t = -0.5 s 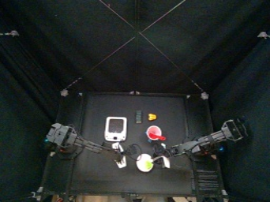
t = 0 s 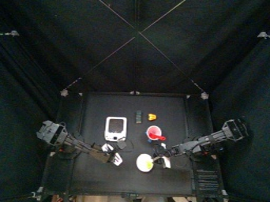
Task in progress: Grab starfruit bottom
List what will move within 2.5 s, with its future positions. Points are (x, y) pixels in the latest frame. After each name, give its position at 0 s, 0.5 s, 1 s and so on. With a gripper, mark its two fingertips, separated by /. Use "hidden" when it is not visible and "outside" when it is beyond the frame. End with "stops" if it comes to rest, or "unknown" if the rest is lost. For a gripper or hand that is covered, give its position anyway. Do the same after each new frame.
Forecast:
robot's left gripper: (114, 151)/(120, 158) (114, 158)/(121, 164) (113, 158)/(120, 164) (114, 158)/(121, 164) (115, 156)/(122, 162) (115, 157)/(122, 162)

